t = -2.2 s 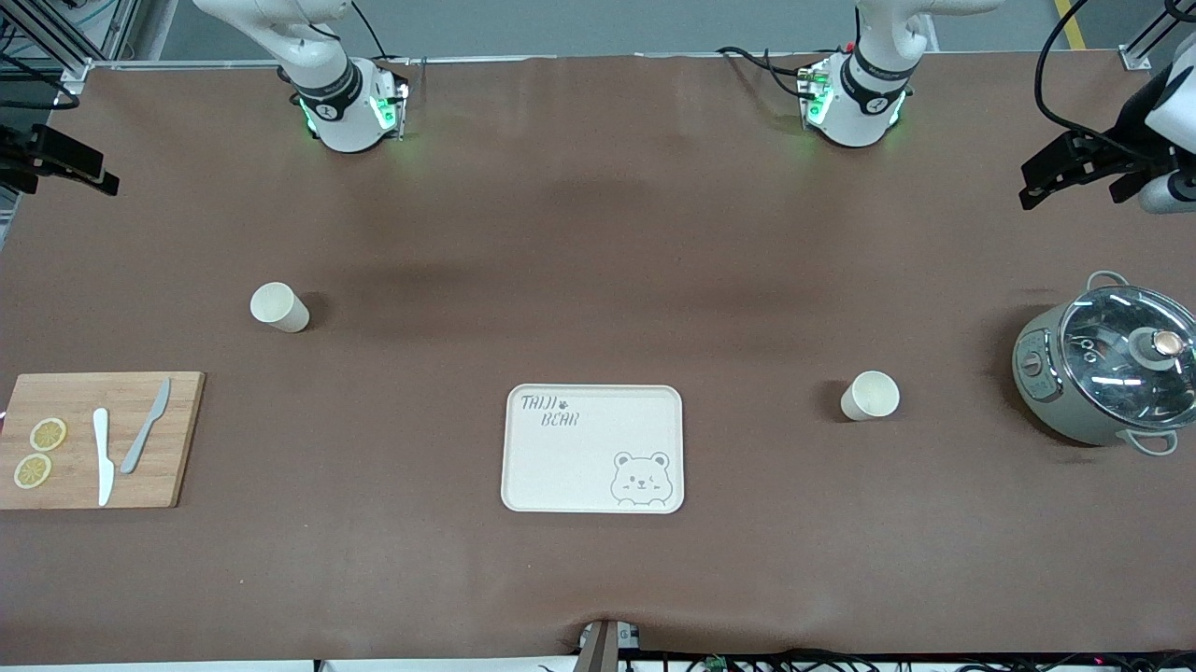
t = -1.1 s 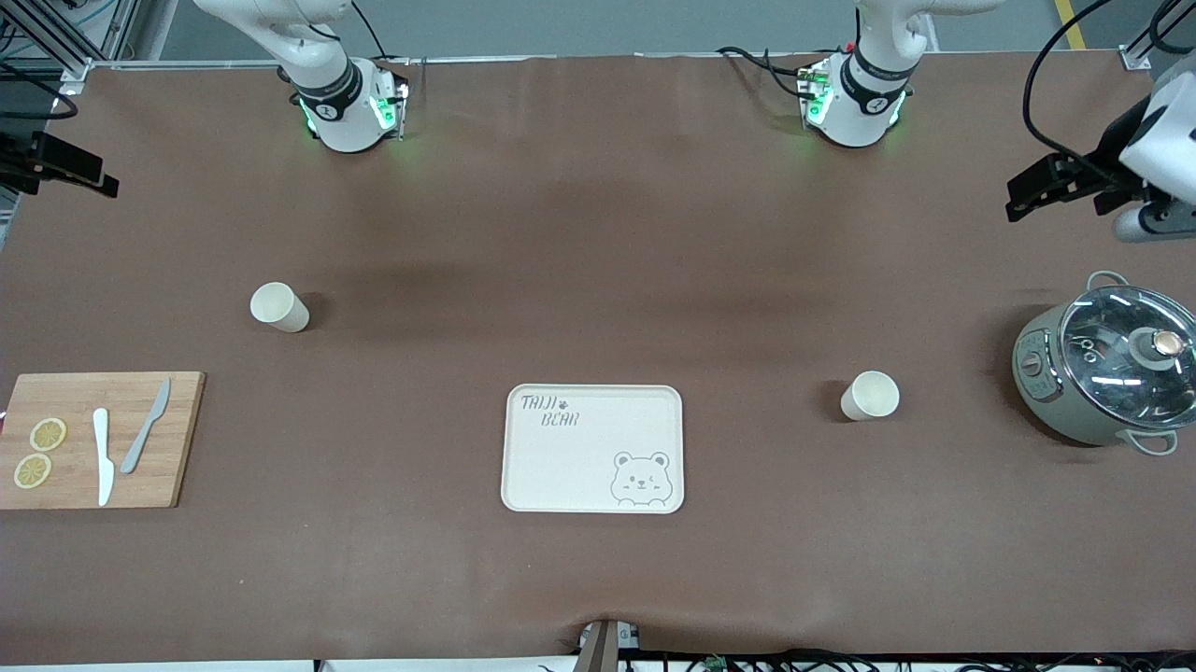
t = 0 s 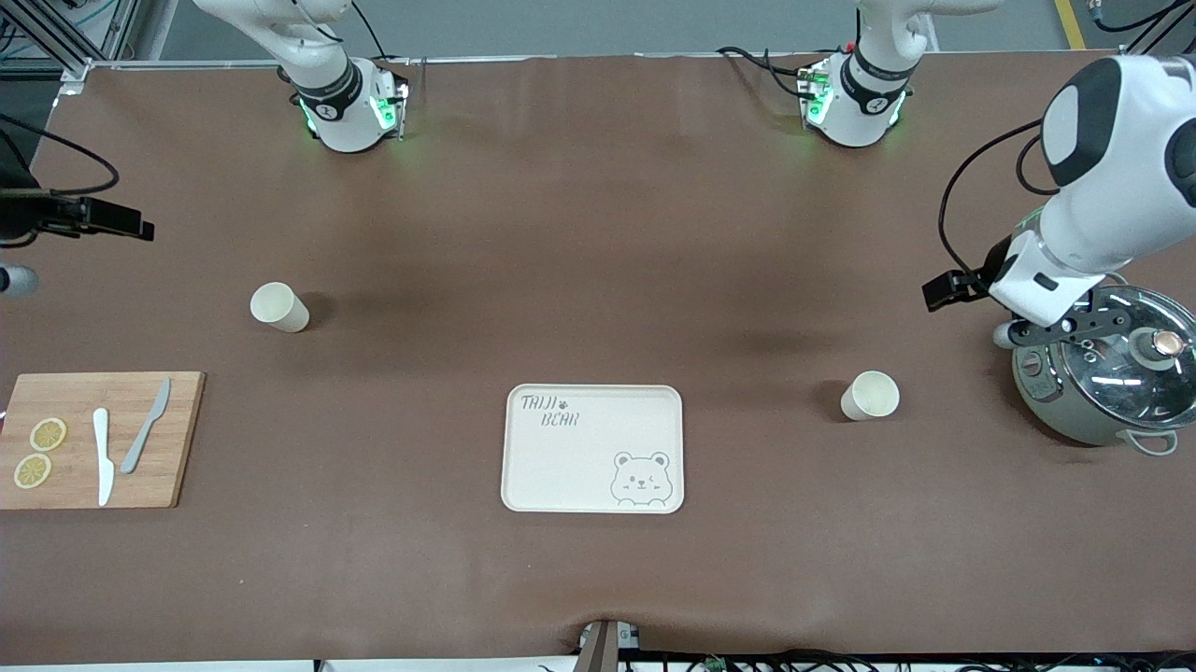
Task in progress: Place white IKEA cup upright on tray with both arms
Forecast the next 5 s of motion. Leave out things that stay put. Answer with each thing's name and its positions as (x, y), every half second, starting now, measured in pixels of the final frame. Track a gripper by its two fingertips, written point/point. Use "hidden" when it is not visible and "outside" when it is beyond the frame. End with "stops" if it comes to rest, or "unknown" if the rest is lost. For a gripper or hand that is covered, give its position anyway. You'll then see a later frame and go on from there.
white cup: (280, 308) (280, 308) (280, 308) (280, 308) (280, 308) (280, 308) (282, 308) (284, 309) (279, 306) (261, 298) (243, 289)
white cup: (869, 396) (869, 396) (869, 396) (869, 396) (869, 396) (869, 392) (870, 391) (873, 396) (878, 398) (886, 395) (894, 393)
robot's left gripper: (931, 306)/(995, 297) (913, 354)/(973, 346) (899, 398)/(954, 389) (882, 405)/(932, 395) (872, 391)/(920, 381) (880, 387)/(898, 383) (887, 387)/(889, 387) (889, 391)/(891, 391) (894, 399)/(896, 398) (901, 392)/(903, 392) (913, 389)/(916, 389)
robot's right gripper: (82, 230)/(150, 232) (101, 264)/(166, 268) (118, 257)/(179, 263) (146, 283)/(199, 293) (171, 293)/(219, 302) (206, 300)/(241, 307) (232, 297)/(261, 303) (260, 303)/(267, 304) (266, 303)/(267, 303) (253, 284)/(254, 284) (222, 281)/(223, 282)

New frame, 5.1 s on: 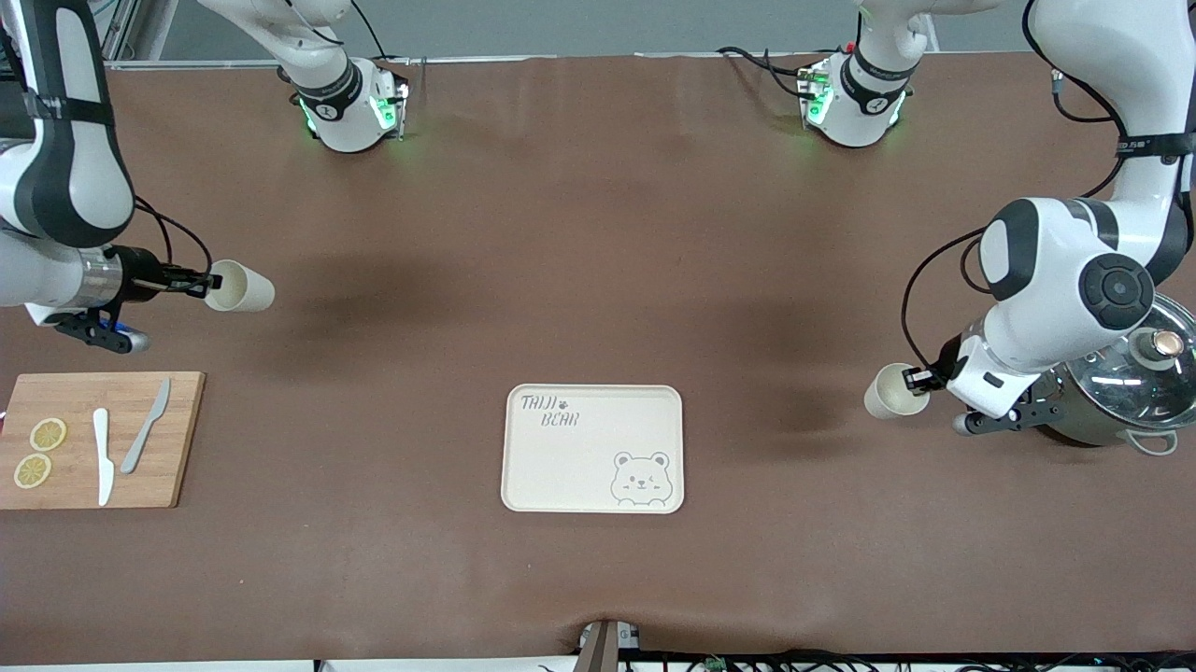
white cup: (239, 287) (283, 289) (371, 323) (450, 361) (496, 393) (519, 411) (528, 413) stops
white cup: (895, 392) (892, 400) (849, 422) (798, 450) (743, 466) (695, 455) (672, 441) (655, 430) (643, 424) stops
robot's left gripper: (916, 390)/(918, 390) (913, 399)/(915, 398) (886, 412)/(889, 411) (808, 439)/(810, 438) (755, 463)/(757, 462) (702, 444)/(704, 443) (681, 430)/(682, 428) (666, 421)/(668, 420) (655, 413)/(656, 411) (651, 425)/(671, 407) (661, 431)/(704, 401)
robot's right gripper: (216, 280)/(217, 281) (260, 281)/(261, 281) (343, 300)/(345, 301) (448, 348)/(448, 349) (494, 374)/(494, 375) (513, 398)/(513, 399) (521, 393)/(524, 401) (511, 380)/(529, 420) (448, 334)/(473, 384) (366, 306)/(396, 359) (304, 283)/(352, 329)

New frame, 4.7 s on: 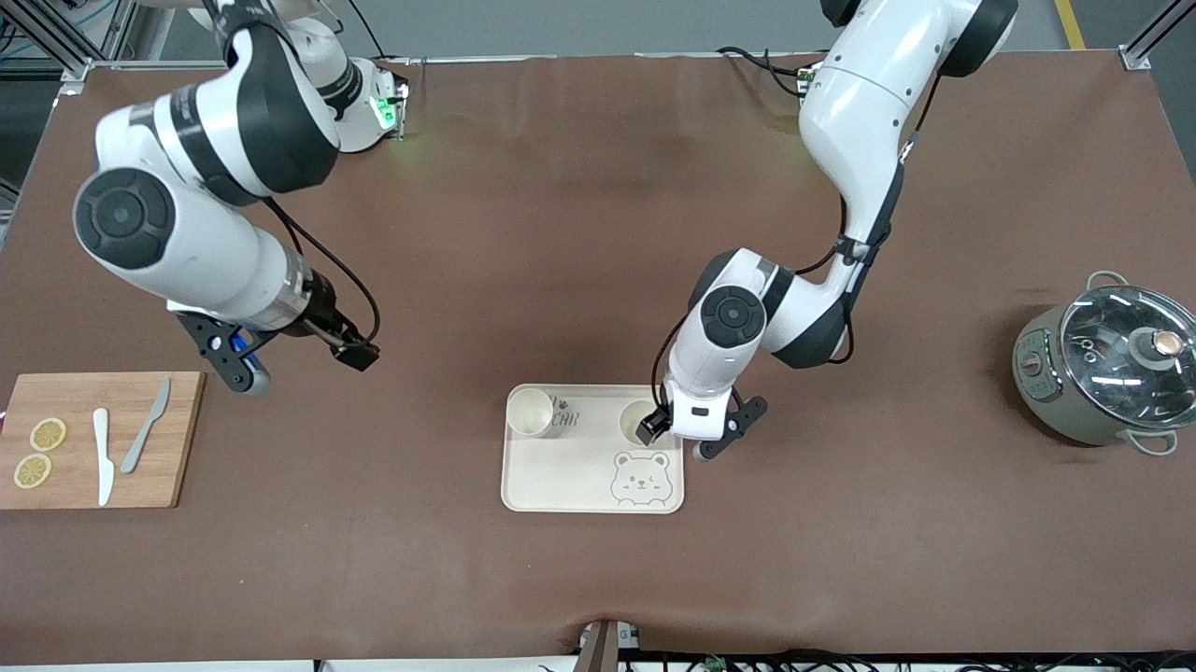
robot's left gripper: (651, 436)/(684, 408) (683, 425)/(731, 398) (758, 426)/(813, 401) (838, 413)/(900, 394) (894, 402)/(961, 385) (964, 391)/(1035, 377) (1001, 357)/(1076, 345) (1009, 337)/(1085, 324) (1009, 289)/(1084, 276) (994, 246)/(1071, 235) (1003, 247)/(1080, 235)
robot's right gripper: (332, 304)/(372, 352) (262, 260)/(315, 303) (152, 213)/(221, 235) (70, 197)/(144, 199) (26, 203)/(107, 197) (43, 211)/(122, 204) (47, 210)/(127, 203) (49, 211)/(128, 203) (49, 212)/(128, 204) (51, 212)/(130, 205) (60, 209)/(138, 201)

